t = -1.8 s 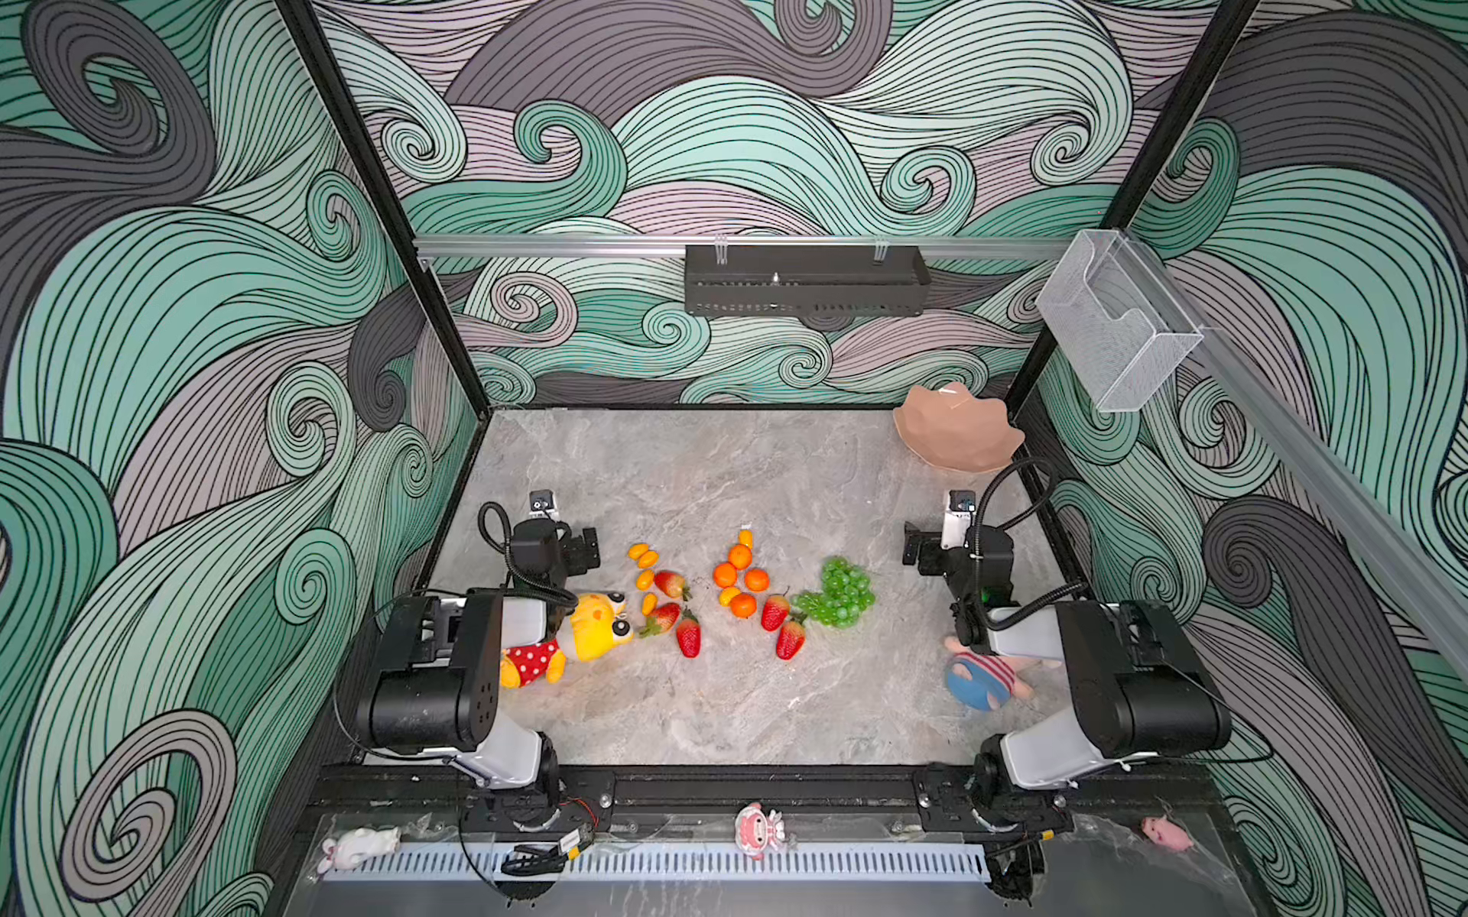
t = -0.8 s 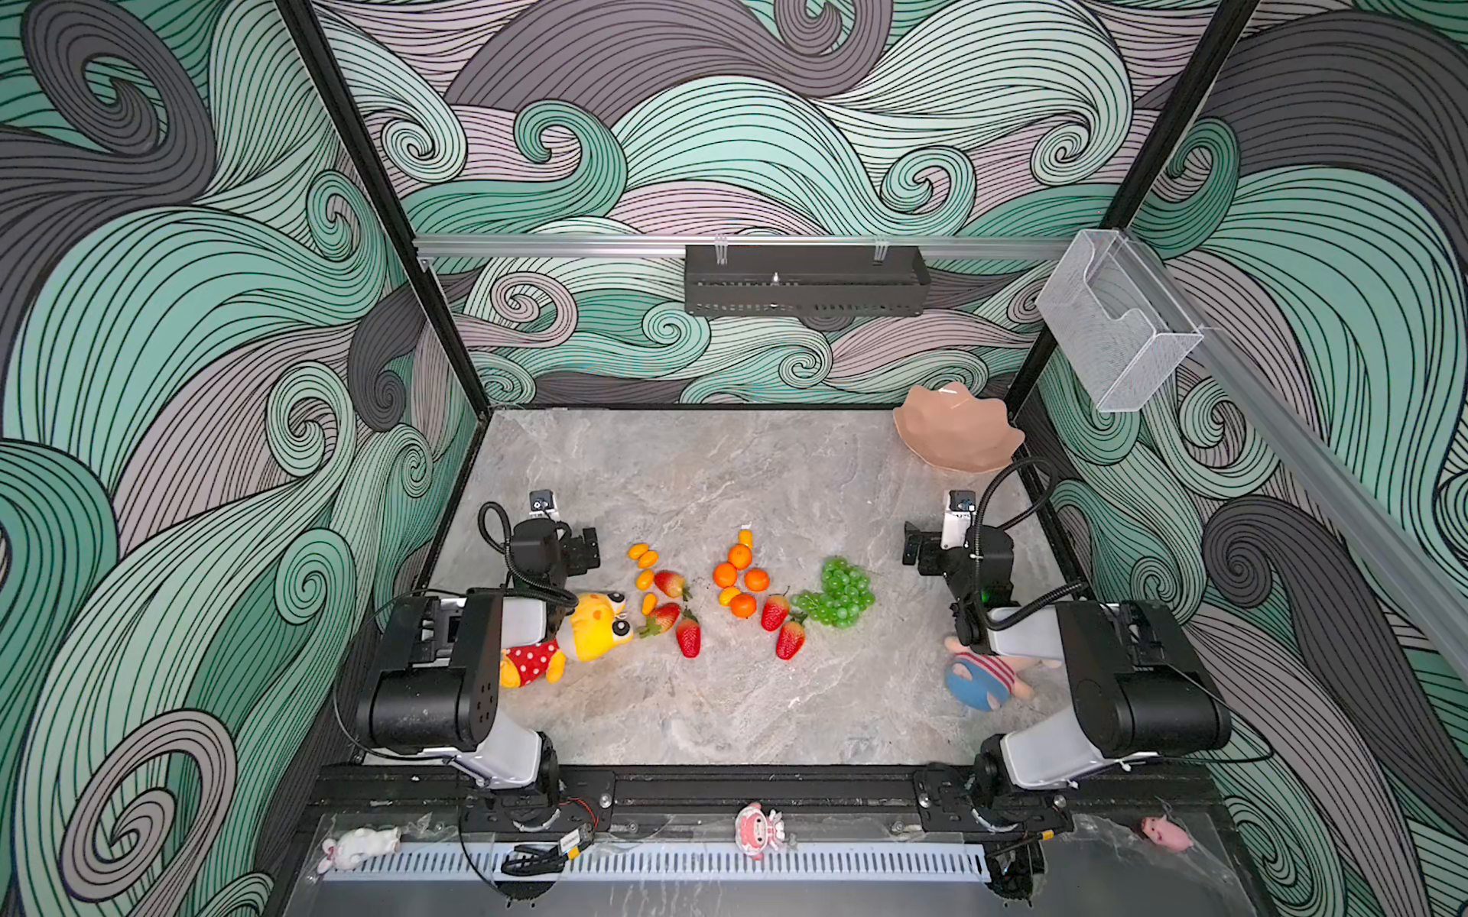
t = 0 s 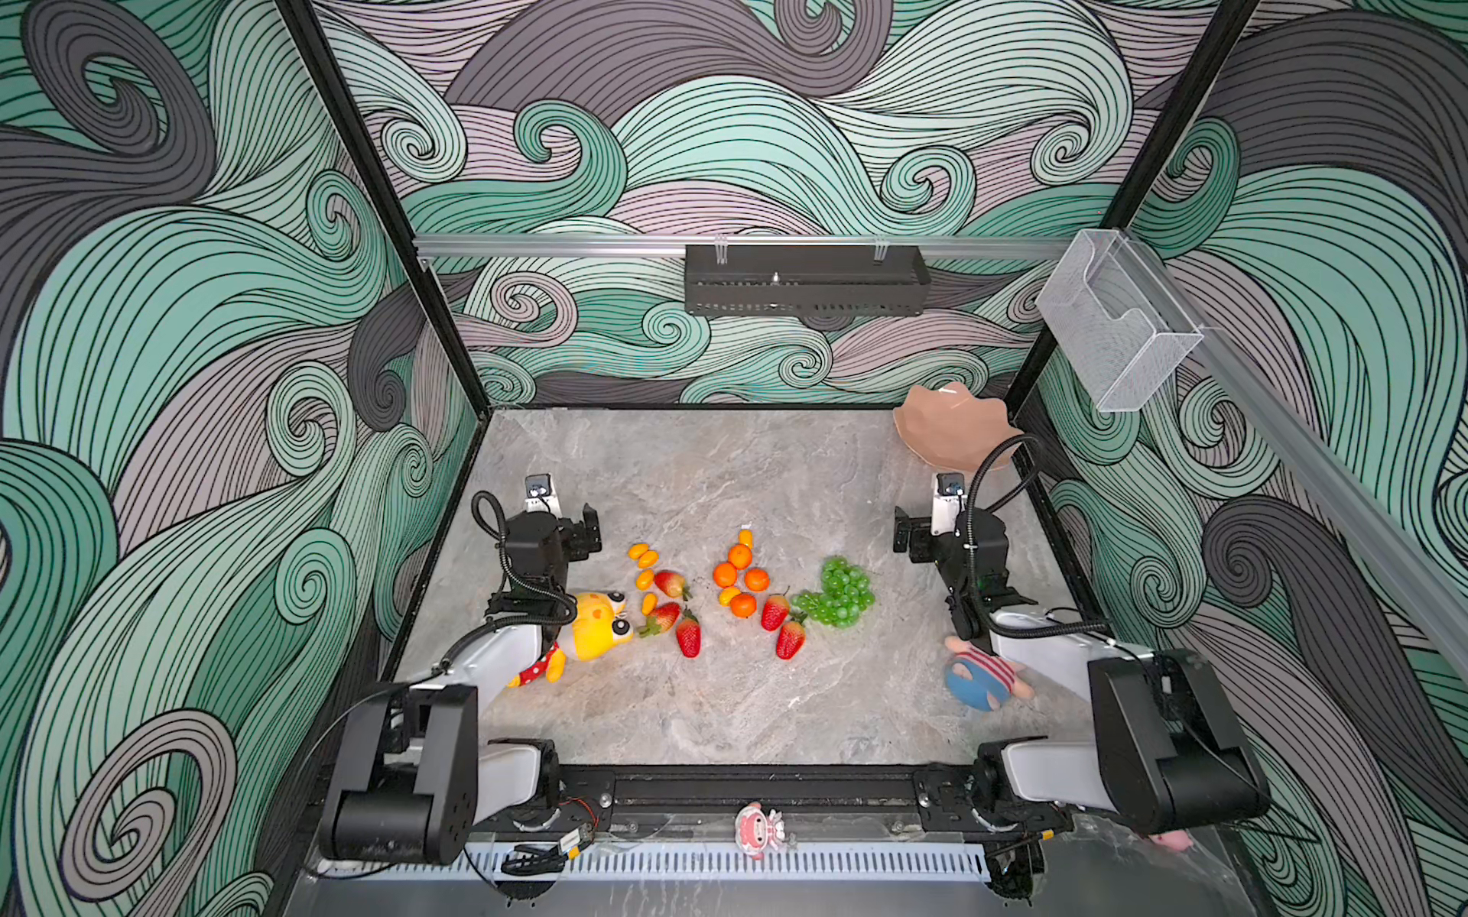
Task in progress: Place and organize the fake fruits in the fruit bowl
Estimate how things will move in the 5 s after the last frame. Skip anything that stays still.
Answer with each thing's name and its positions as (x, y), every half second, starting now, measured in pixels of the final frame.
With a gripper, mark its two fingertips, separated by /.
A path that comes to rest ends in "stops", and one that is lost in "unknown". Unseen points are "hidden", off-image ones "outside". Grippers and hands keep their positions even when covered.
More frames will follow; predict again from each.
pink scalloped fruit bowl: (957, 429) (957, 429) (957, 429) (957, 429) (957, 429) (960, 427) (965, 426) (928, 438) (868, 458) (810, 483) (799, 495)
robot's left gripper: (527, 515)/(586, 507) (533, 478)/(591, 455) (618, 465)/(667, 451) (700, 456)/(748, 452) (711, 464)/(756, 463) (715, 470)/(756, 468) (716, 470)/(756, 470) (704, 469)/(749, 465) (642, 525)/(695, 511) (600, 577)/(655, 557) (597, 584)/(653, 564)
robot's right gripper: (897, 510)/(953, 506) (905, 492)/(963, 498) (881, 475)/(927, 483) (893, 463)/(928, 459) (900, 446)/(921, 437) (909, 444)/(920, 439) (914, 444)/(915, 443) (900, 452)/(900, 452) (823, 485)/(823, 485) (760, 532)/(760, 532) (754, 554)/(763, 539)

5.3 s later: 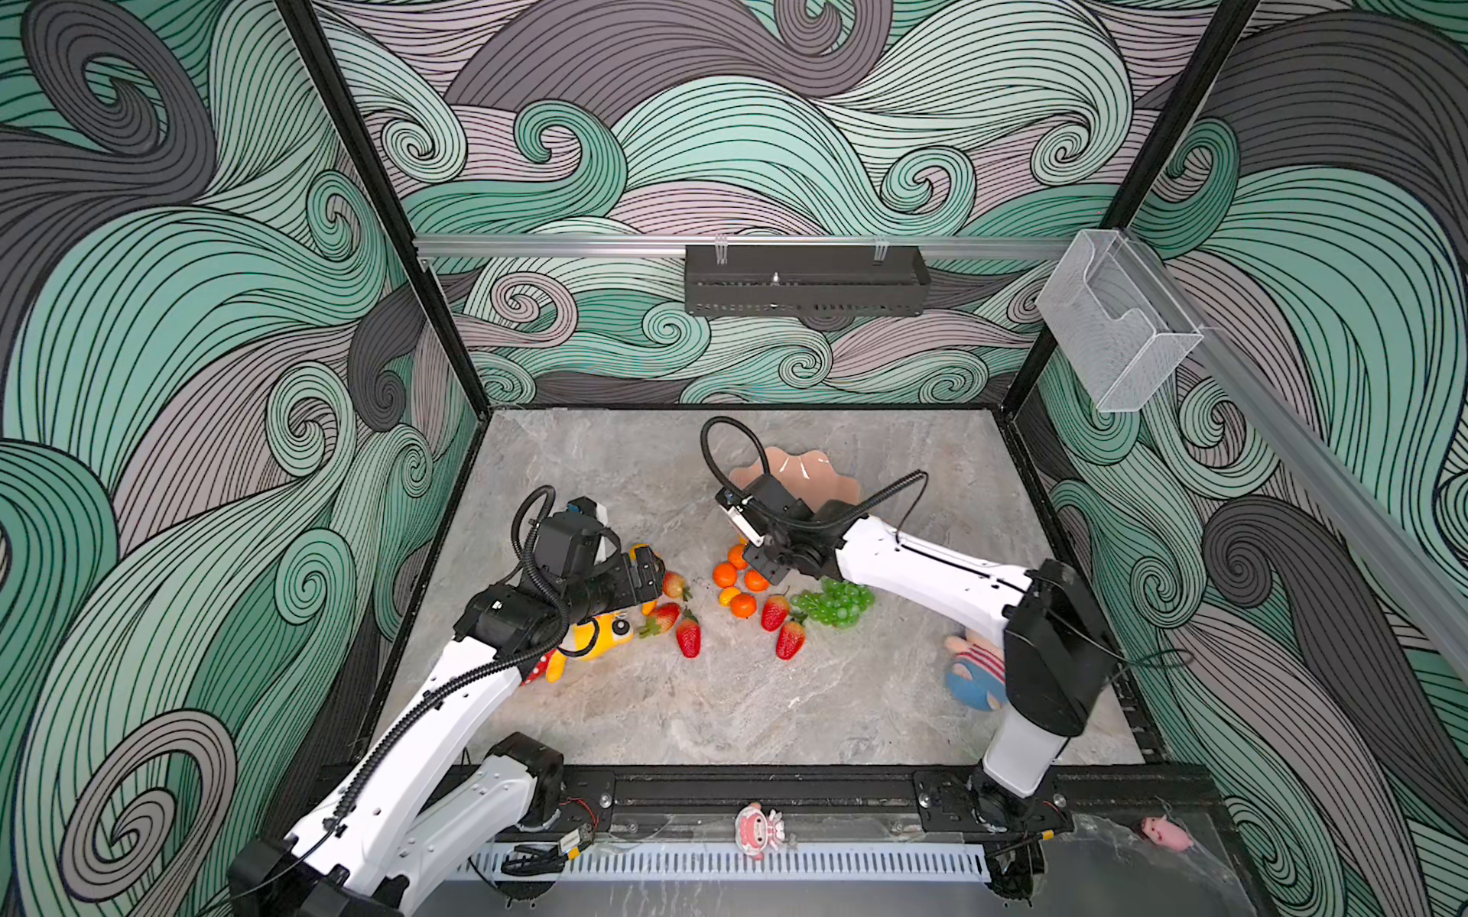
robot's left gripper: (609, 582)/(664, 567) (693, 586)/(750, 596) (750, 581)/(807, 599) (745, 577)/(803, 594) (745, 578)/(802, 595) (759, 584)/(815, 604) (803, 592)/(857, 626) (825, 611)/(878, 651) (832, 601)/(885, 642) stops
robot's right gripper: (759, 552)/(774, 534) (849, 577)/(875, 571) (831, 582)/(883, 582) (817, 572)/(869, 573) (834, 572)/(884, 574) (863, 593)/(911, 598) (904, 594)/(931, 605) (903, 608)/(923, 617) (898, 611)/(918, 619) (892, 609)/(907, 615) (897, 612)/(900, 613)

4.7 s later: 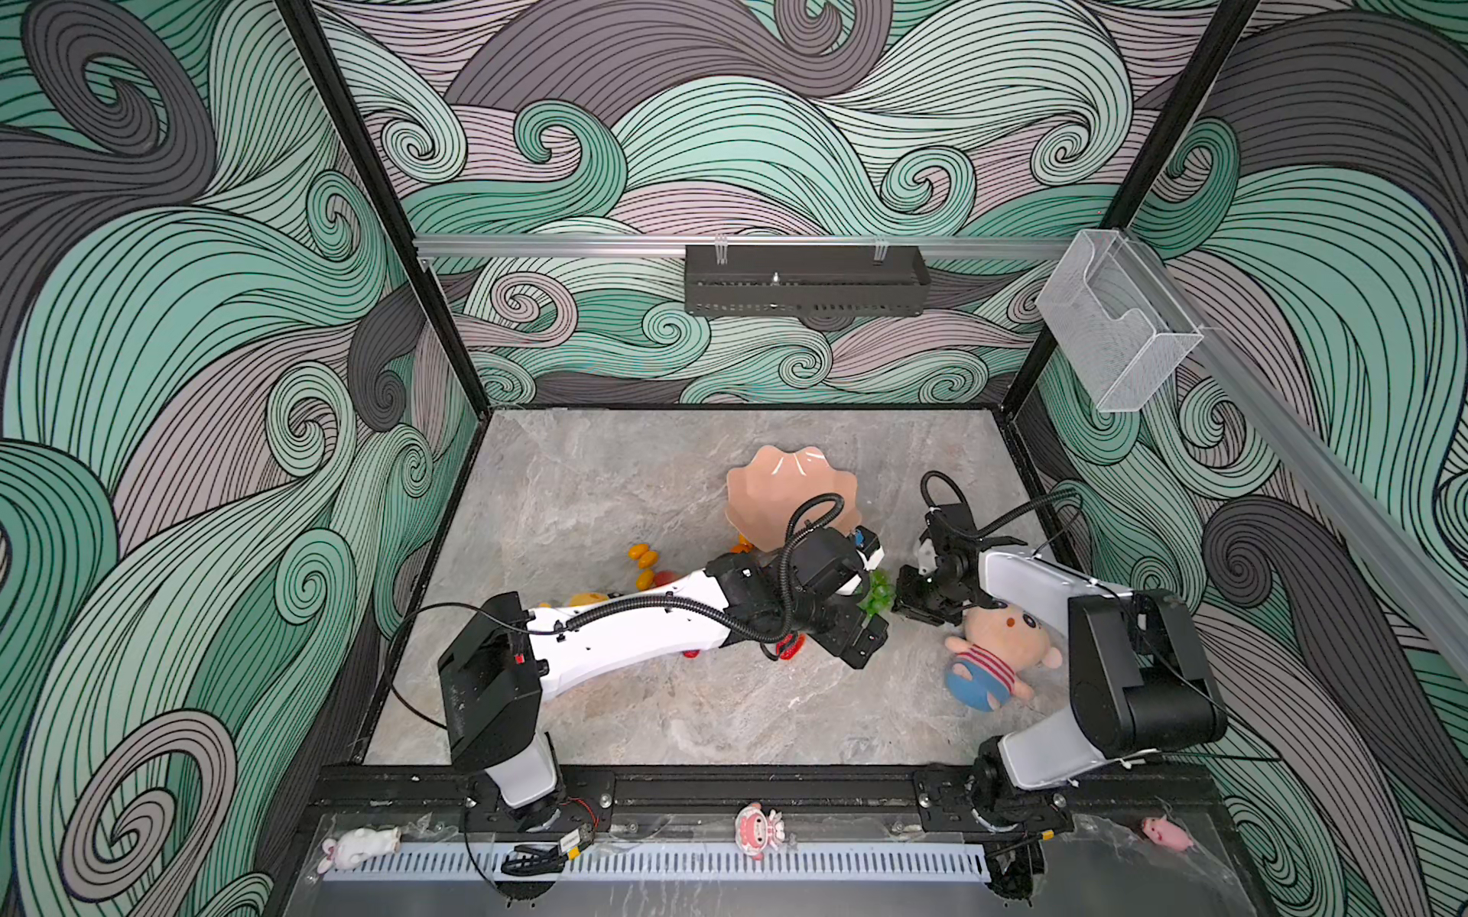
green grape bunch: (862, 596) (862, 596) (864, 598) (885, 593) (886, 568) (858, 524) (814, 493) (758, 489) (779, 491) (810, 489) (812, 489)
robot's left gripper: (831, 599)/(884, 640) (824, 591)/(879, 631) (776, 570)/(836, 603) (741, 548)/(800, 559) (696, 522)/(748, 518) (665, 501)/(704, 482) (676, 460)/(712, 436) (679, 467)/(715, 446) (700, 481)/(739, 465) (730, 497)/(771, 487) (726, 497)/(768, 488)
robot's right gripper: (893, 610)/(904, 614) (899, 611)/(899, 611) (915, 598)/(915, 598) (923, 575)/(923, 575) (916, 526)/(916, 526) (894, 464)/(894, 464) (825, 438)/(825, 438) (775, 450)/(775, 450) (811, 457)/(811, 457) (832, 461)/(832, 461) (818, 474)/(818, 474)

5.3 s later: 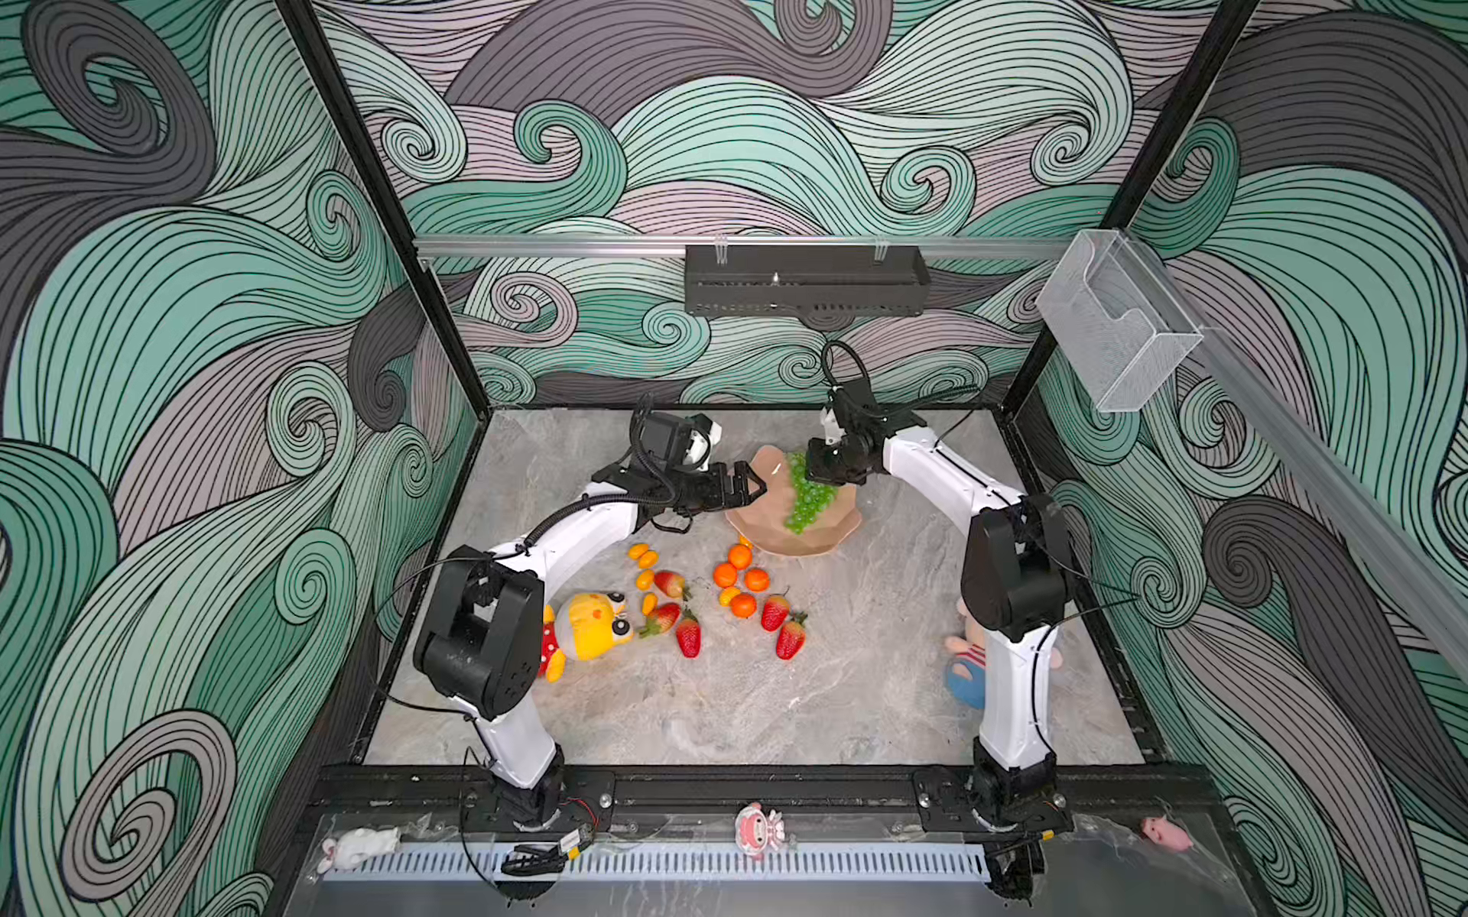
red strawberry: (789, 637) (789, 637) (789, 637) (789, 637) (789, 637) (789, 637) (789, 640) (794, 638) (819, 617) (840, 564) (829, 534)
robot's left gripper: (723, 497)/(766, 488) (712, 495)/(758, 487) (695, 522)/(744, 520) (712, 592)/(762, 598) (733, 606)/(783, 617) (730, 604)/(781, 615) (728, 605)/(780, 616) (726, 604)/(778, 614) (710, 569)/(765, 577) (718, 513)/(769, 515) (726, 494)/(776, 493)
robot's right gripper: (811, 474)/(811, 474) (800, 466)/(820, 470) (803, 520)/(826, 520) (808, 596)/(831, 599) (788, 608)/(810, 611) (786, 613)/(803, 616) (786, 618)/(800, 620) (792, 616)/(795, 617) (815, 594)/(815, 594) (842, 531)/(842, 531) (819, 506)/(819, 506)

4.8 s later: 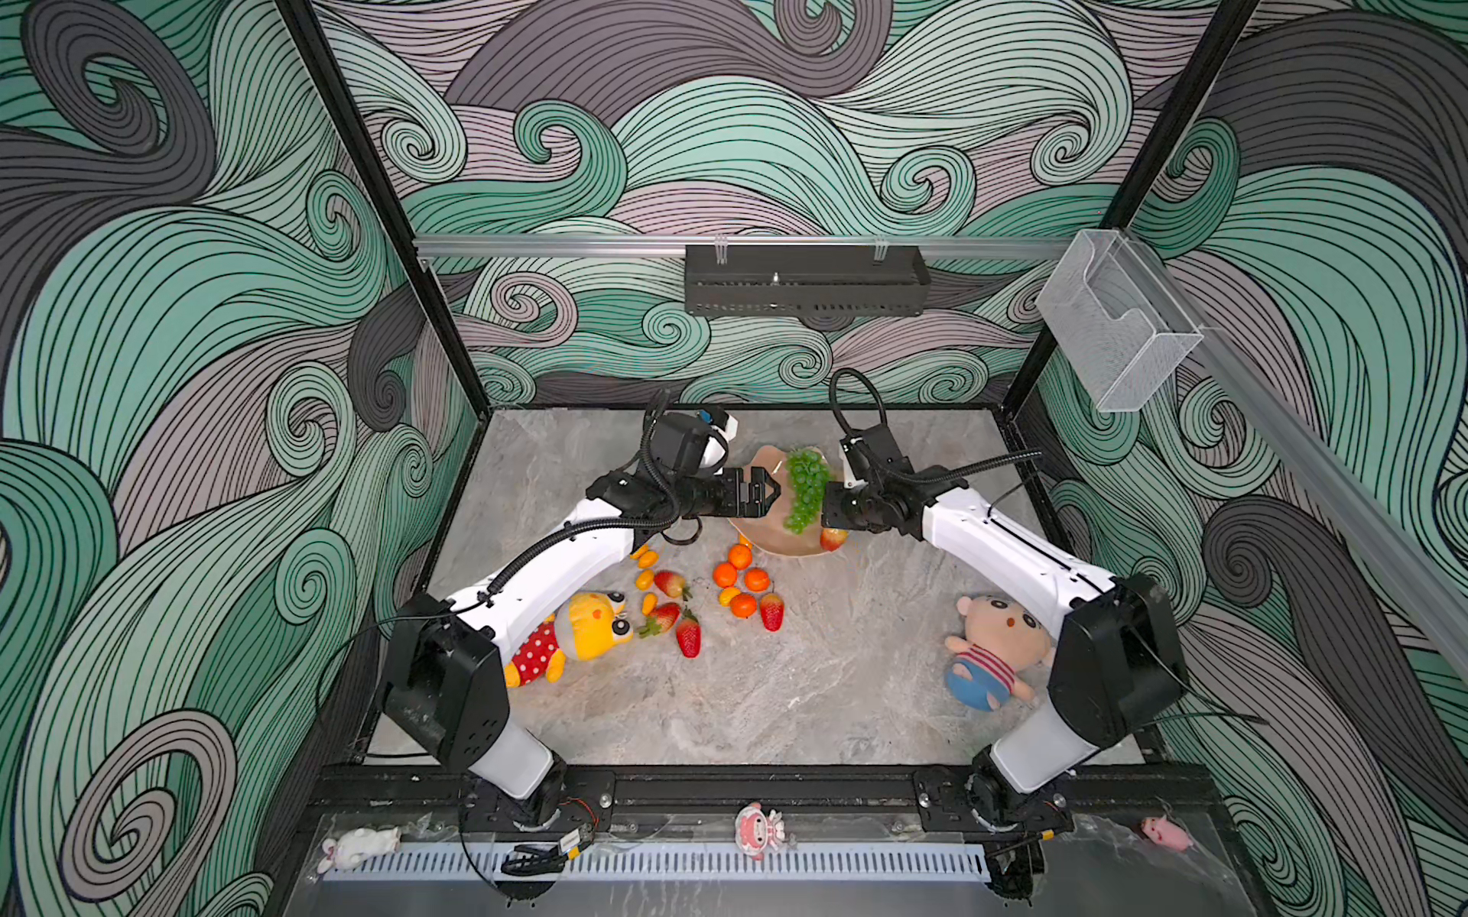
robot's left gripper: (728, 490)/(778, 490) (729, 499)/(778, 498) (729, 507)/(778, 506) (730, 513)/(778, 512) (717, 522)/(766, 521) (688, 599)/(736, 595) (693, 588)/(741, 581) stops
robot's right gripper: (831, 511)/(831, 511) (809, 508)/(809, 508) (820, 512)/(820, 512) (823, 504)/(834, 505) (826, 503)/(844, 503) (801, 572)/(820, 572) (778, 573)/(791, 573) (772, 576)/(784, 576) (765, 584)/(778, 584) (767, 586)/(772, 586) (781, 588)/(781, 588)

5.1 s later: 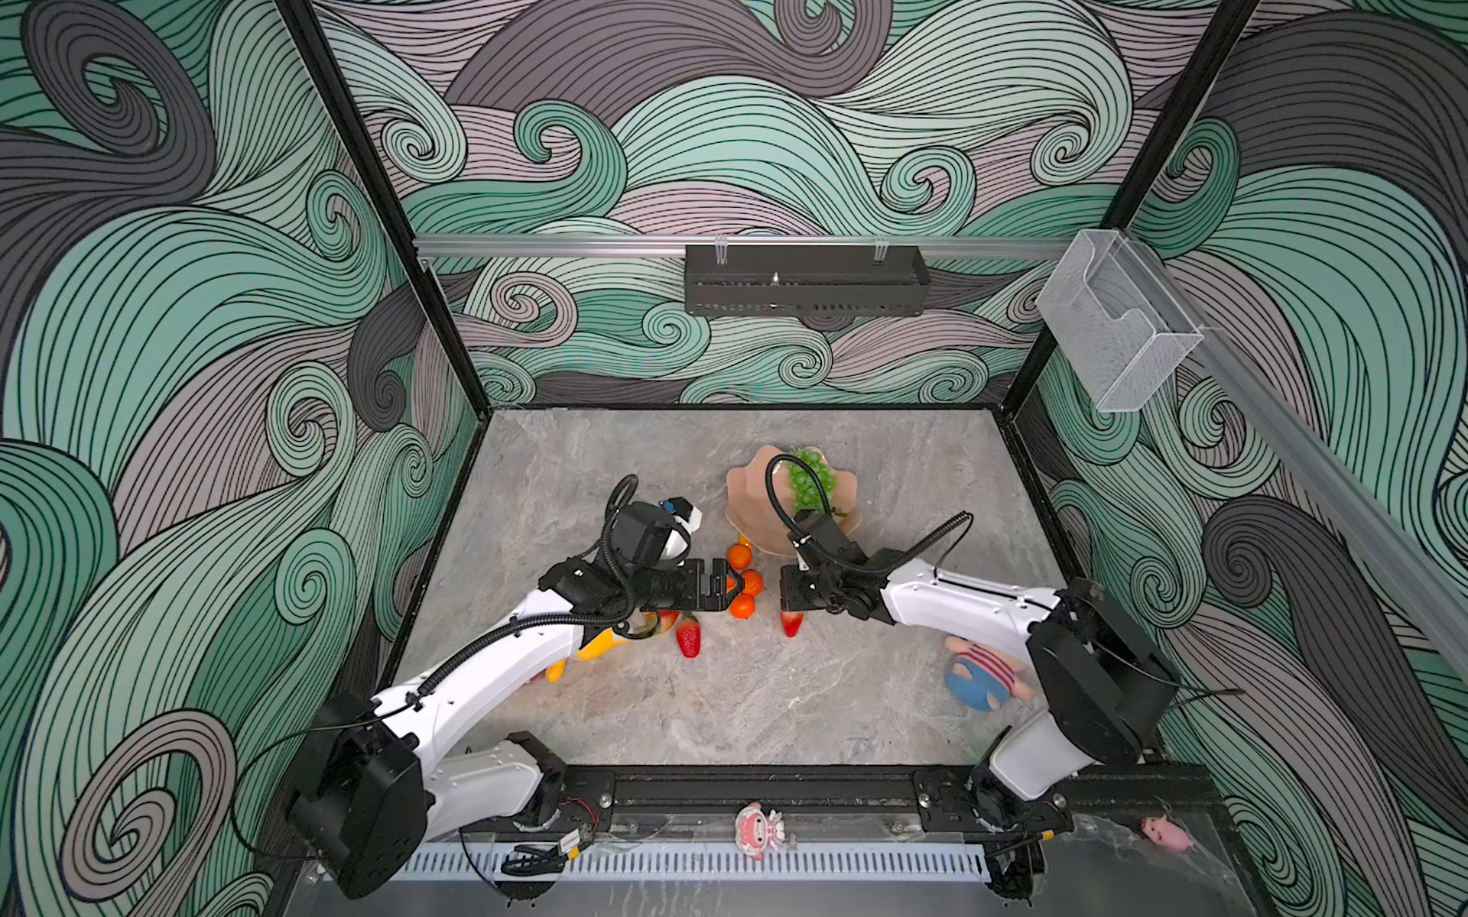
red strawberry: (791, 617) (828, 614) (862, 550) (851, 511) (843, 509) hidden hidden hidden (840, 509) stops
robot's left gripper: (694, 585)/(744, 585) (718, 585)/(771, 592) (728, 544)/(782, 548) (735, 522)/(790, 524) (731, 521)/(786, 522) (727, 526)/(782, 528) (712, 536)/(768, 538) (677, 594)/(730, 593) (650, 599)/(700, 587) (624, 594)/(667, 569) (606, 598)/(640, 563)
robot's right gripper: (786, 589)/(786, 589) (821, 584)/(821, 584) (858, 521)/(858, 521) (848, 484)/(848, 484) (843, 480)/(843, 480) (832, 485)/(848, 483) (834, 479)/(865, 478) (797, 535)/(835, 530) (761, 584)/(804, 577) (701, 593)/(735, 584) (680, 617)/(708, 609)

